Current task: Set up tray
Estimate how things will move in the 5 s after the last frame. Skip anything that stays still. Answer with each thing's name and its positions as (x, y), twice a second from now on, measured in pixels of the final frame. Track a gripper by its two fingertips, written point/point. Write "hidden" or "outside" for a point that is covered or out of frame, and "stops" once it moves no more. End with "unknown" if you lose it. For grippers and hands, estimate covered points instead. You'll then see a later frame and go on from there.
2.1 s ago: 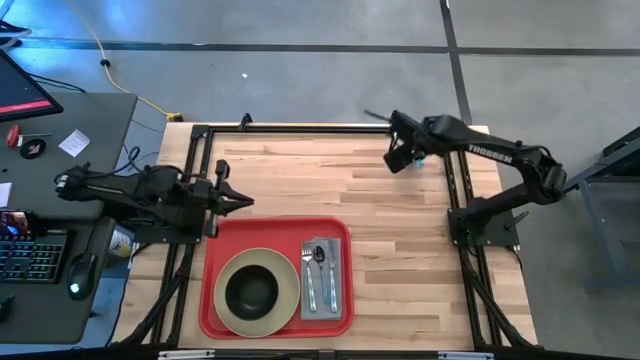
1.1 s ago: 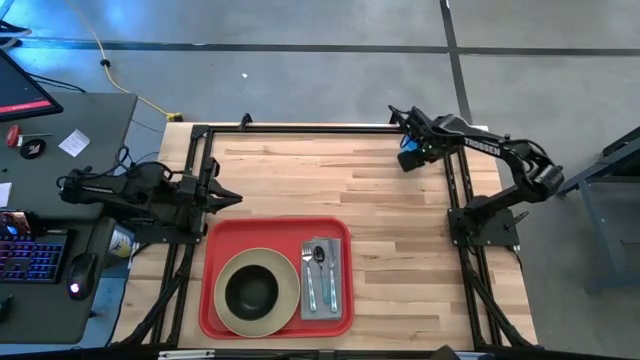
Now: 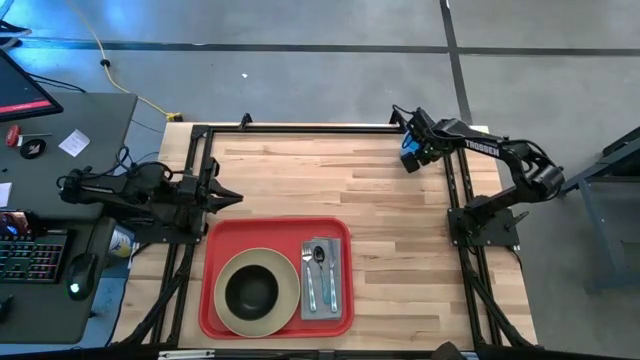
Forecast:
blue mug: (413, 150) (372, 166) (310, 199) (302, 206) (315, 223) (315, 231) (316, 234) (294, 231) (266, 226) (238, 222) (230, 230)
robot's left gripper: (243, 196)/(242, 200) (244, 190)/(244, 195) (246, 194)/(245, 198) (272, 207)/(272, 212) (296, 216)/(290, 231) (304, 228)/(298, 237) (302, 237)/(300, 239) (286, 229)/(285, 230) (244, 222)/(243, 224) (226, 232)/(225, 233) (216, 239)/(215, 240)
robot's right gripper: (424, 159)/(426, 158) (388, 174)/(390, 173) (331, 201)/(332, 198) (322, 204)/(322, 201) (336, 219)/(335, 216) (335, 230)/(334, 227) (333, 229)/(331, 221) (338, 211)/(337, 202) (353, 220)/(353, 211) (367, 232)/(369, 224) (364, 240)/(365, 232)

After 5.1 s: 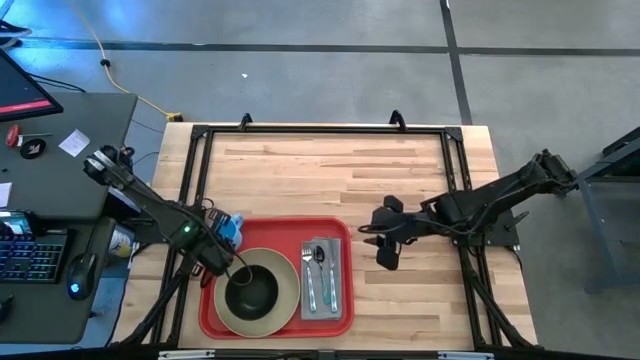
blue mug: (228, 232) (228, 233) (226, 235) (224, 237) (224, 237) (224, 237) (224, 237) (224, 237) (225, 236) (240, 226) (257, 215)
red tray: (276, 277) (276, 277) (276, 277) (276, 277) (276, 277) (276, 277) (276, 277) (277, 277) (279, 276) (295, 264) (313, 250)
beige plate: (257, 292) (257, 292) (257, 292) (257, 292) (257, 292) (257, 292) (257, 292) (258, 292) (259, 291) (276, 278) (295, 265)
black bowl: (252, 292) (252, 292) (252, 292) (252, 292) (252, 292) (252, 292) (252, 292) (253, 292) (254, 291) (272, 278) (292, 263)
grey napkin: (321, 279) (321, 279) (321, 279) (321, 279) (321, 279) (321, 279) (321, 279) (322, 278) (323, 277) (338, 263) (355, 247)
metal fork: (309, 277) (309, 277) (309, 277) (309, 277) (309, 277) (309, 277) (309, 277) (310, 276) (312, 275) (326, 261) (344, 246)
metal spoon: (322, 274) (322, 274) (322, 274) (322, 274) (322, 274) (322, 274) (322, 274) (323, 273) (324, 272) (338, 258) (355, 242)
table knife: (332, 276) (332, 276) (332, 276) (332, 276) (332, 276) (332, 276) (332, 276) (333, 275) (334, 274) (348, 259) (364, 242)
robot's left gripper: (216, 241)/(215, 243) (219, 242)/(215, 248) (212, 241)/(209, 247) (216, 236)/(214, 241) (241, 224)/(240, 227) (238, 218)/(238, 223) (237, 212)/(236, 217) (237, 210)/(236, 214) (238, 211)/(237, 216) (240, 215)/(240, 218) (240, 220)/(240, 223)
robot's right gripper: (364, 241)/(365, 233) (366, 247)/(367, 239) (366, 247)/(367, 239) (365, 245)/(367, 237) (362, 234)/(365, 226) (340, 226)/(343, 219) (344, 223)/(347, 216) (342, 230)/(345, 220) (343, 230)/(347, 216) (355, 216)/(359, 205) (370, 200)/(374, 189)

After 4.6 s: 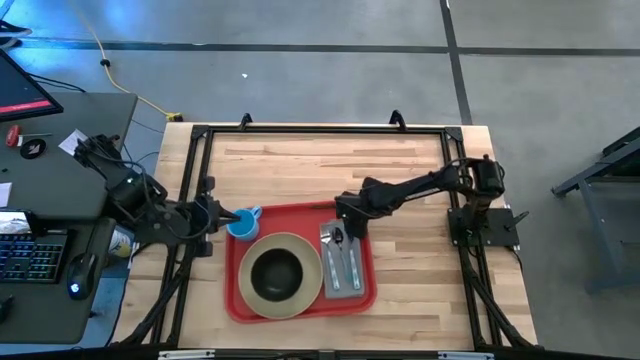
blue mug: (244, 224) (260, 213) (260, 213) (260, 213) (260, 213) (260, 213) (260, 213) (260, 213) (262, 210) (267, 201) (272, 192)
red tray: (299, 261) (316, 247) (316, 247) (316, 247) (316, 247) (316, 247) (316, 247) (316, 247) (317, 244) (320, 236) (323, 228)
beige plate: (280, 275) (299, 262) (299, 262) (299, 262) (299, 262) (299, 262) (299, 262) (299, 262) (300, 258) (304, 249) (307, 240)
black bowl: (276, 275) (296, 260) (296, 260) (296, 260) (296, 260) (296, 260) (296, 260) (296, 260) (298, 256) (301, 247) (305, 238)
grey napkin: (342, 259) (358, 244) (358, 244) (358, 244) (358, 244) (358, 244) (358, 244) (358, 244) (359, 242) (362, 235) (365, 229)
metal fork: (330, 258) (347, 243) (347, 243) (347, 243) (347, 243) (347, 243) (347, 243) (347, 243) (348, 240) (352, 234) (355, 228)
metal spoon: (342, 254) (358, 239) (358, 239) (358, 239) (358, 239) (358, 239) (358, 239) (358, 239) (359, 237) (363, 231) (366, 225)
table knife: (352, 255) (367, 239) (367, 239) (367, 239) (367, 239) (367, 239) (367, 239) (367, 239) (368, 237) (372, 231) (376, 226)
robot's left gripper: (240, 215)/(240, 219) (241, 225)/(241, 228) (249, 268)/(245, 276) (257, 292)/(254, 303) (264, 315)/(260, 326) (270, 314)/(268, 326) (272, 309)/(270, 320) (269, 301)/(268, 311) (272, 299)/(270, 308) (274, 292)/(273, 301) (275, 277)/(275, 283)
robot's right gripper: (358, 212)/(362, 202) (371, 198)/(375, 188) (373, 202)/(379, 193) (379, 232)/(384, 222) (385, 250)/(389, 240) (392, 263)/(395, 252) stops

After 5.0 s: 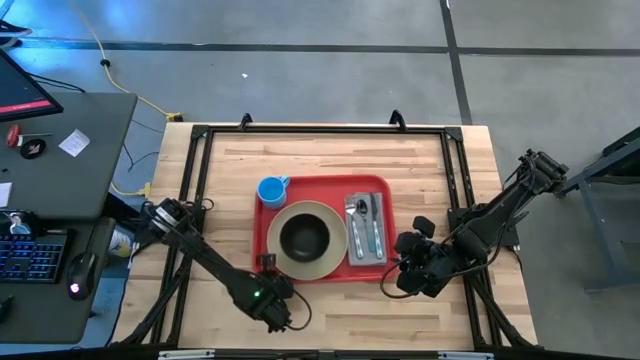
robot's left gripper: (275, 277)/(275, 283) (274, 271)/(273, 278) (270, 268)/(270, 274) (268, 275)/(268, 282) (266, 274)/(265, 282) (268, 271)/(268, 278) (267, 271)/(267, 278) (270, 273)/(271, 281) (268, 270)/(268, 278) (266, 270)/(267, 286) (262, 275)/(263, 291)
robot's right gripper: (391, 258)/(394, 248) (391, 258)/(394, 248) (390, 259)/(393, 249) (391, 262)/(394, 252) (391, 269)/(394, 259) (391, 269)/(394, 259) (391, 269)/(394, 259) (388, 268)/(390, 258) (388, 269)/(390, 259) (389, 271)/(391, 261) (382, 288)/(382, 277)

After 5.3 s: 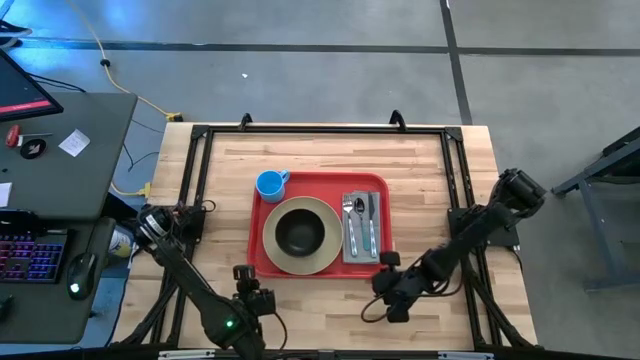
robot's left gripper: (260, 281)/(261, 293) (267, 289)/(268, 297) (270, 282)/(271, 290) (270, 275)/(271, 282) (270, 276)/(271, 284) (272, 281)/(272, 289) (273, 224)/(276, 233) (297, 203)/(297, 206) (300, 179)/(300, 182) (276, 186)/(276, 188) (257, 198)/(257, 200)
robot's right gripper: (376, 298)/(375, 288) (369, 294)/(368, 286) (373, 290)/(373, 282) (372, 286)/(372, 278) (374, 284)/(374, 276) (376, 291)/(376, 283) (374, 234)/(375, 226) (371, 199)/(371, 199) (377, 196)/(377, 195) (386, 197)/(386, 197) (391, 199)/(391, 199)

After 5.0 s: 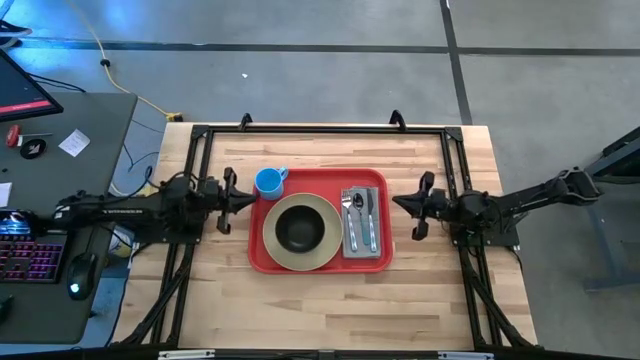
robot's left gripper: (258, 197)/(258, 199) (255, 203)/(255, 204) (256, 205)/(256, 206) (257, 205)/(257, 207) (258, 202)/(257, 207) (257, 208)/(257, 210) stops
robot's right gripper: (391, 199)/(391, 199) (396, 198)/(396, 198) (403, 194)/(403, 194) (403, 199)/(403, 199) (402, 192)/(402, 192) stops

